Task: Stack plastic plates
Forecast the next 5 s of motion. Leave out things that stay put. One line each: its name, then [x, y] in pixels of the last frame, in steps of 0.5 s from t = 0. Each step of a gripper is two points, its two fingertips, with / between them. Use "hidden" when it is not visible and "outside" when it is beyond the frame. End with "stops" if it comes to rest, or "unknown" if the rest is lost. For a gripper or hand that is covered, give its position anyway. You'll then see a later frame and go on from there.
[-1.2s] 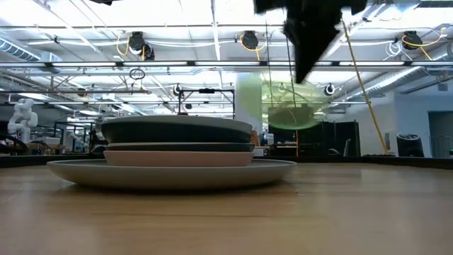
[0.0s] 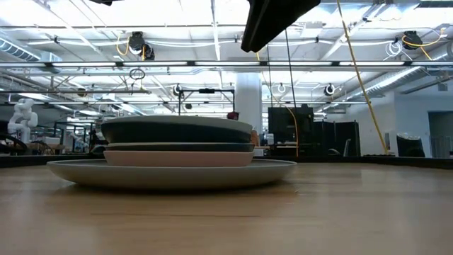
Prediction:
robot's left gripper: outside outside [153, 42]/[151, 42] [147, 31]/[145, 29] [143, 58]/[142, 56] [135, 81]/[133, 78] [133, 100]/[132, 97] [128, 111]/[128, 110] stops
robot's right gripper: [258, 46]/[252, 47] [267, 53]/[265, 54] [319, 37]/[317, 38] [359, 37]/[357, 39] [359, 48]/[356, 50] [353, 65]/[351, 67] [351, 68]/[349, 70] stops

